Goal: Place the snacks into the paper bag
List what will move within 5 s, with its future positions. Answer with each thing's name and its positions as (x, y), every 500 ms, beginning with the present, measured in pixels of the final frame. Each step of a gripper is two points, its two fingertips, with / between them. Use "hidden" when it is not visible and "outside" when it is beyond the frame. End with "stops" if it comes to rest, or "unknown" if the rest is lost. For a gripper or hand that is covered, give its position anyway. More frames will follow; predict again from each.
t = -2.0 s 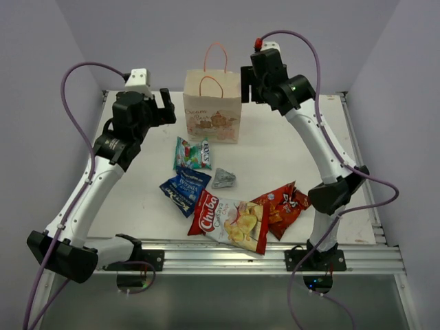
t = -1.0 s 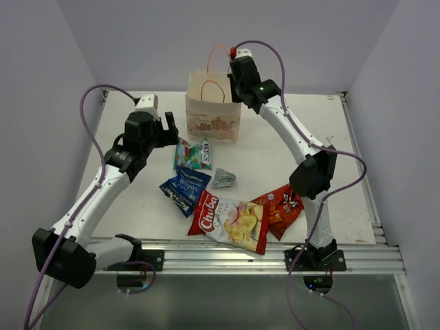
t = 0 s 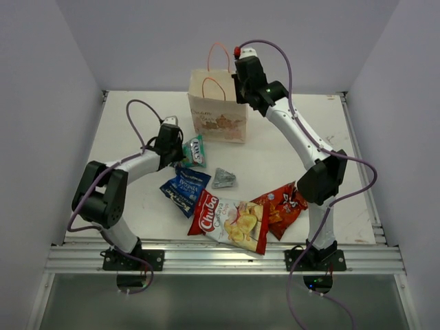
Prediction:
paper bag with orange handles: (218, 106) (219, 108) (220, 111) (223, 111) (225, 107) (228, 108) (229, 109) (231, 110) stops
green Fox's candy packet: (190, 152) (178, 89) (212, 74) (226, 90) hidden hidden hidden hidden hidden hidden hidden
red and white Chuba chips bag: (230, 221) (230, 221) (230, 221) (230, 221) (230, 221) (230, 221) (233, 220) (234, 194) (229, 131) (208, 87) (205, 56)
robot's left gripper: (180, 154)/(180, 154) (162, 104)/(162, 104) (204, 65)/(204, 65) (208, 80)/(227, 80) (181, 114)/(202, 117) (190, 197)/(208, 206) (198, 211)/(214, 220) (208, 213)/(208, 214) (202, 96)/(203, 96) (184, 66)/(185, 66) (180, 38)/(181, 39)
robot's right gripper: (244, 94)/(244, 94) (244, 98)/(244, 98) (244, 100)/(244, 100) (245, 102)/(245, 102) (245, 101)/(246, 101) (250, 101)/(251, 101) (252, 100)/(252, 100) stops

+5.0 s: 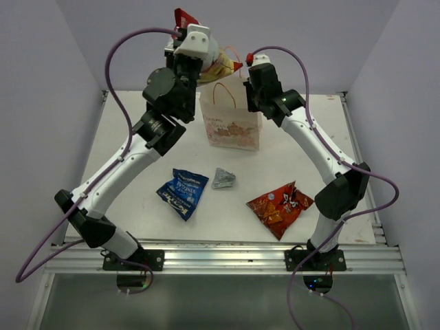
red and white Chuba chips bag: (205, 53) (221, 73) (231, 101) (231, 102) (231, 102) (231, 102) (231, 102) (232, 103) stops
blue chips bag: (182, 193) (182, 193) (182, 193) (182, 193) (184, 195) (184, 196) (179, 86) (207, 71) (217, 81) (210, 52) (219, 51)
robot's left gripper: (184, 39)/(186, 39) (209, 59)/(210, 59) (211, 71)/(233, 90) (171, 93)/(199, 99) (163, 185)/(186, 190) (175, 191)/(175, 191) (172, 88)/(172, 88) (206, 62)/(206, 62) (210, 80)/(210, 80) (189, 41)/(189, 41) (218, 48)/(218, 48)
robot's right gripper: (254, 101)/(254, 101) (254, 105)/(254, 105) (254, 106)/(254, 106) (254, 106)/(254, 106) (254, 106)/(254, 106) (254, 107)/(255, 107) (254, 107)/(255, 107) (255, 107)/(255, 107) (256, 109)/(257, 109) stops

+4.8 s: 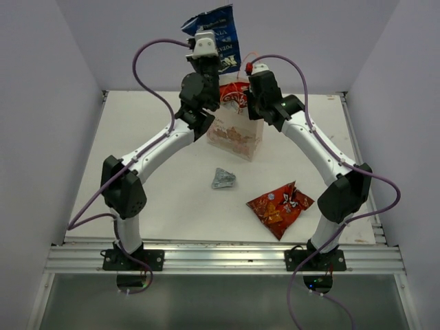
blue chips bag: (215, 38) (228, 81) (236, 99) (237, 102) (235, 101) (234, 101) (235, 101) (236, 102) (236, 102) stops
red-orange chips bag: (280, 208) (280, 208) (280, 208) (280, 208) (280, 208) (280, 208) (280, 208) (281, 208) (279, 208) (247, 152) (225, 99)
robot's left gripper: (208, 36)/(208, 36) (222, 73)/(222, 73) (233, 95)/(233, 95) (219, 88)/(240, 98) (196, 101)/(218, 112) (236, 182)/(248, 198) (260, 195)/(269, 213) (254, 189)/(267, 207) (260, 203)/(261, 204) (240, 153)/(240, 153) (207, 78)/(207, 78)

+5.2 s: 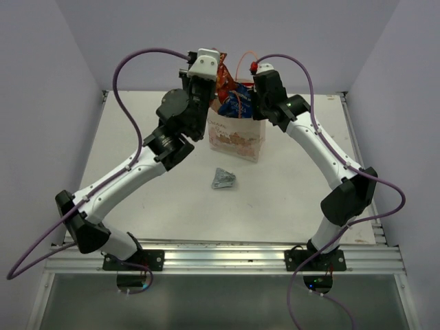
blue chips bag: (237, 106) (238, 109) (239, 106) (237, 111) (237, 119) (237, 119) hidden hidden hidden hidden hidden
red-orange chips bag: (217, 80) (228, 84) (215, 93) (225, 85) (239, 101) (241, 99) (241, 106) (243, 112) (244, 115) (243, 116) (239, 116)
robot's left gripper: (206, 60)/(206, 60) (214, 60)/(214, 60) (203, 71)/(203, 71) (217, 61)/(217, 61) (239, 82)/(239, 82) (244, 76)/(244, 76) (247, 87)/(247, 87) (249, 102)/(249, 102) (249, 105)/(249, 105) (250, 107)/(250, 107) (204, 73)/(230, 86)
robot's right gripper: (258, 111)/(258, 111) (258, 113)/(259, 113) (258, 113)/(258, 113) (258, 113)/(259, 112) (261, 113)/(261, 113) (261, 113)/(261, 113) (261, 114)/(261, 114) (263, 117)/(264, 117) (264, 119)/(264, 119) (266, 120)/(266, 120) (262, 114)/(263, 114)

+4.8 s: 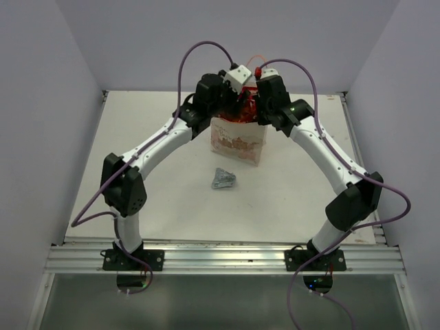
small silver snack packet: (223, 179) (223, 179) (223, 179) (223, 179) hidden (219, 173) (219, 173) (217, 172) (207, 162) (186, 133) (236, 87)
robot's left gripper: (231, 89)/(245, 100) (191, 114)/(217, 126) (198, 176)/(217, 190) (214, 177)/(231, 191) (223, 181)/(227, 184) (214, 175)/(214, 175) (203, 180)/(219, 190) (206, 173)/(222, 182) (213, 173)/(213, 173) (182, 140)/(183, 140) (234, 96)/(235, 96)

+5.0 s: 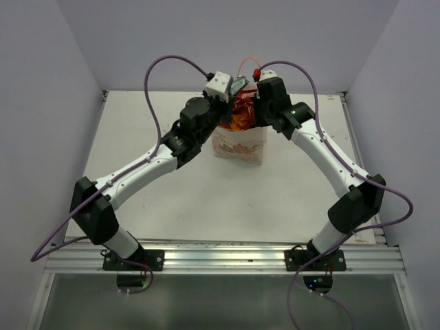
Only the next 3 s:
paper bag with orange handles: (239, 124) (239, 124) (239, 124) (237, 124) (226, 137) (229, 159) (232, 170)
red and white Chuba chips bag: (237, 111) (237, 111) (237, 111) (236, 111) (225, 124) (225, 147) (227, 156)
red-orange chips bag: (237, 120) (237, 121) (237, 122) (236, 121) (229, 135) (233, 160) (237, 172)
small silver snack packet: (237, 87) (243, 108) (245, 109) (243, 109) (238, 121) (240, 141) (245, 148)
robot's left gripper: (234, 96)/(235, 96) (226, 93)/(251, 103) (190, 85)/(215, 88) (208, 105)/(208, 105) (200, 113)/(200, 113) (202, 161)/(202, 161) (201, 169)/(201, 169)
robot's right gripper: (259, 117)/(260, 117) (260, 117)/(260, 117) (260, 117)/(260, 117) (259, 117)/(260, 117) (253, 121)/(253, 121) (258, 149)/(259, 148) (259, 159)/(259, 159)

